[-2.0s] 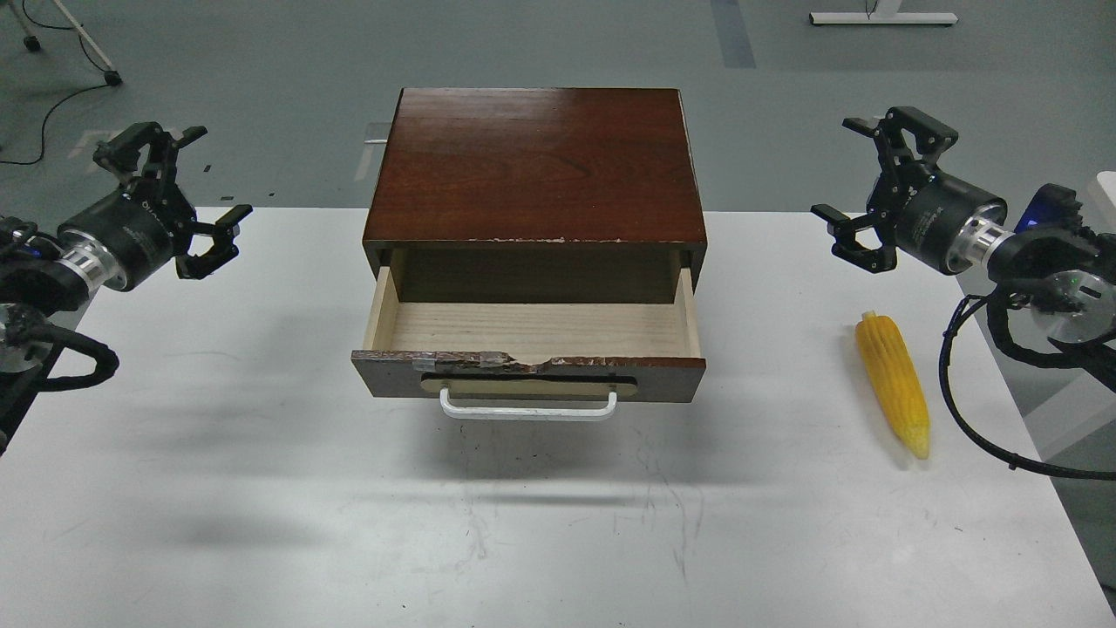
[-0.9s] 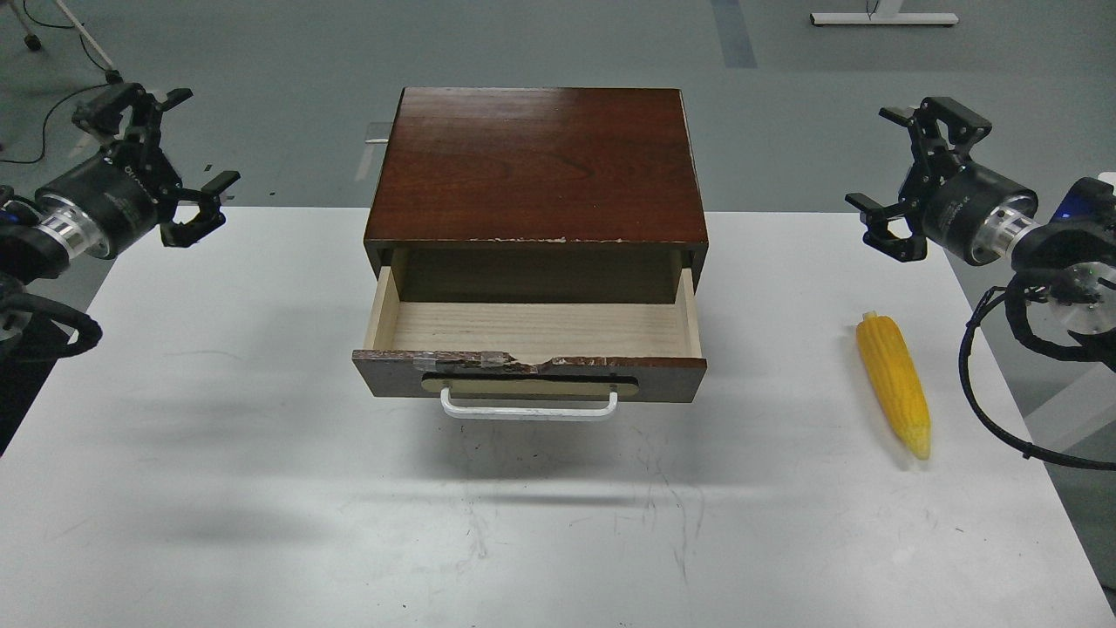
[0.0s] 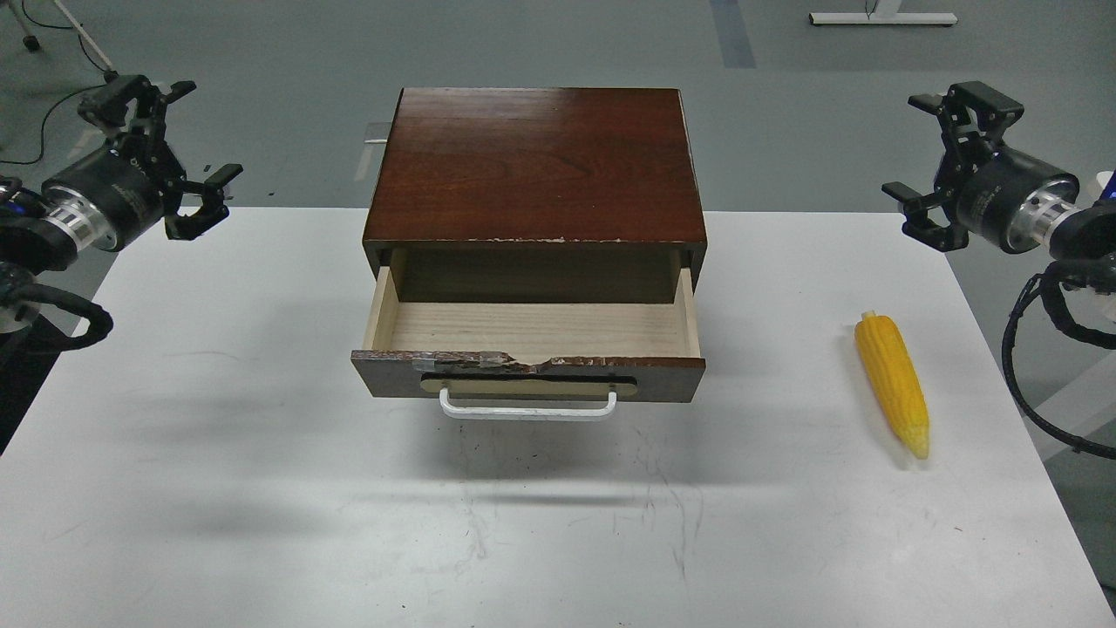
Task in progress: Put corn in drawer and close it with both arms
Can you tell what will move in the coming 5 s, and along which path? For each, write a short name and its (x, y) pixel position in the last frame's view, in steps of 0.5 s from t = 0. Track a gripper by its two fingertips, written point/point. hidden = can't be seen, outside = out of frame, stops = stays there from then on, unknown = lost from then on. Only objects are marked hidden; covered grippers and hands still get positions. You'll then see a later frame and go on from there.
yellow corn cob: (893, 382) (893, 382) (893, 382) (893, 382) (896, 384) (884, 358) (895, 228) (672, 97) (568, 236) (540, 302) (570, 305)
robot's left gripper: (174, 69)/(222, 146) (175, 66)/(225, 143) (192, 71)/(239, 148) (222, 86)/(268, 160) (200, 83)/(247, 158) (196, 91)/(241, 165) (197, 101)/(241, 174) (182, 97)/(228, 171) (140, 88)/(188, 164) stops
robot's right gripper: (927, 86)/(898, 168) (1049, 33)/(1004, 121) (1013, 115)/(1066, 155) (953, 263)/(1016, 287) (862, 350)/(918, 368) (865, 380)/(865, 380) (926, 160)/(926, 160) (618, 166)/(618, 166) (540, 323)/(536, 246) (551, 324)/(557, 233) (463, 154)/(511, 77)

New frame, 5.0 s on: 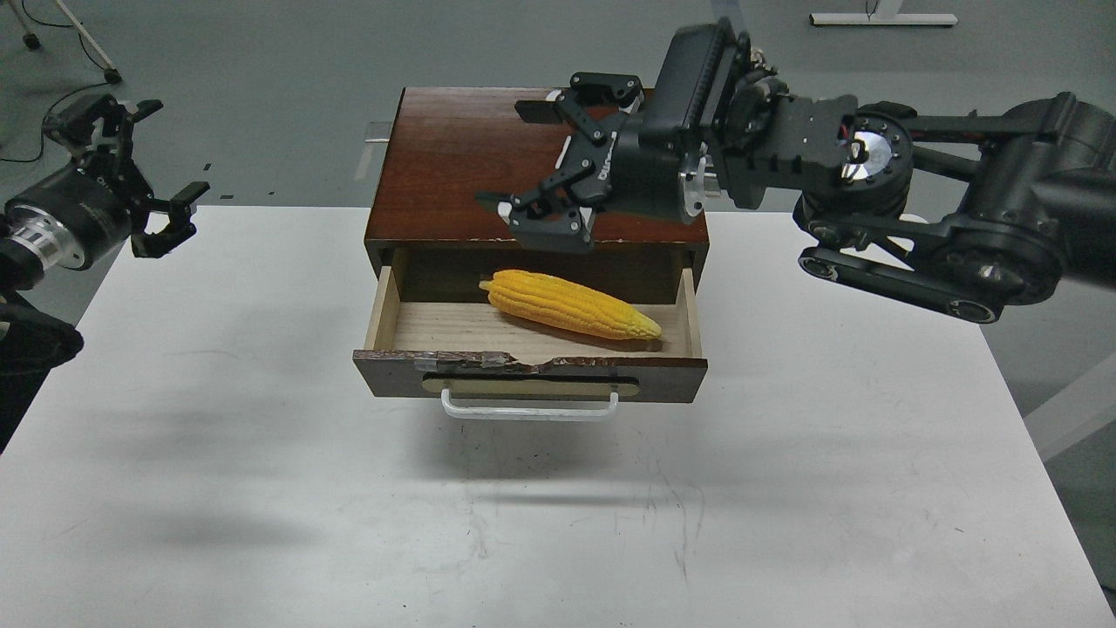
robot's left gripper: (142, 89)/(190, 165) (147, 89)/(195, 164) (147, 86)/(196, 162) (107, 31)/(153, 108) (194, 11)/(197, 72) (436, 127)/(436, 127) (443, 318)/(443, 318) (438, 418)/(438, 418) (500, 431)/(500, 431) (496, 447)/(496, 447) (492, 421)/(492, 421)
robot's right gripper: (470, 169)/(514, 89) outside (884, 97)/(847, 171) (877, 97)/(836, 170) (880, 116)/(842, 188) (873, 139)/(842, 209) (904, 156)/(873, 224) (918, 178)/(891, 244) (904, 104)/(868, 173) (911, 62)/(861, 131) (913, 69)/(863, 138)

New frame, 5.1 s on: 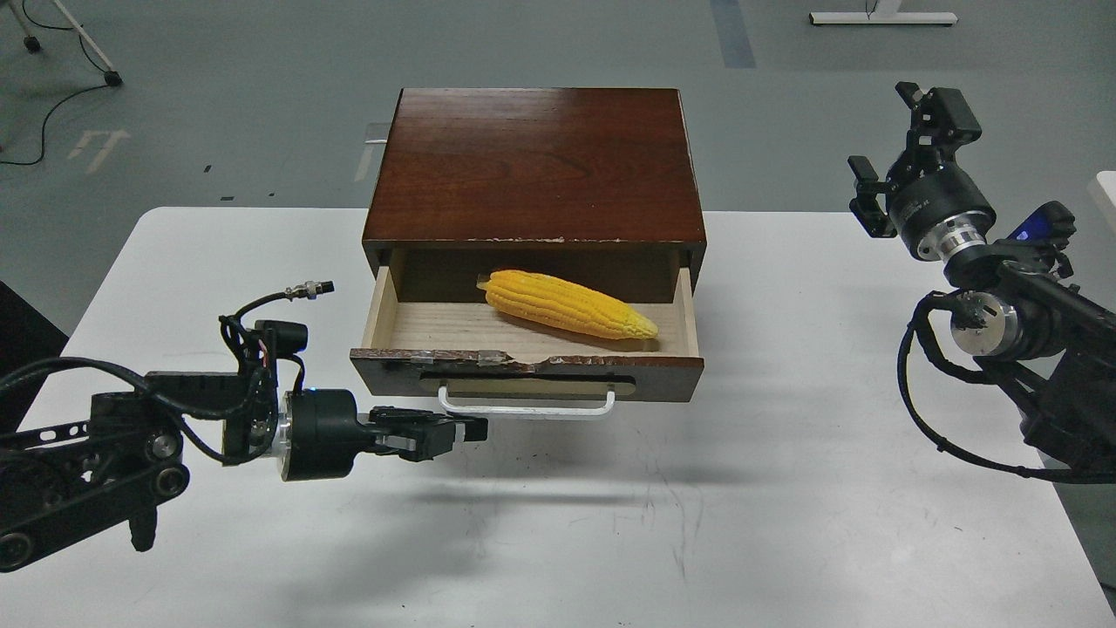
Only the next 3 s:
yellow corn cob: (570, 305) (569, 290) (572, 270) (572, 253) hidden hidden hidden
wooden drawer with white handle: (530, 333) (531, 311) (532, 291) (534, 266) (535, 246) stops
robot's left gripper: (489, 417)/(489, 417) (494, 394)/(494, 394) (519, 371)/(519, 371) (536, 340)/(536, 340) (528, 307)/(528, 307) (538, 319)/(520, 317) outside/(386, 16)
robot's right gripper: (911, 75)/(863, 143) (905, 90)/(859, 157) (908, 112)/(865, 177) stops

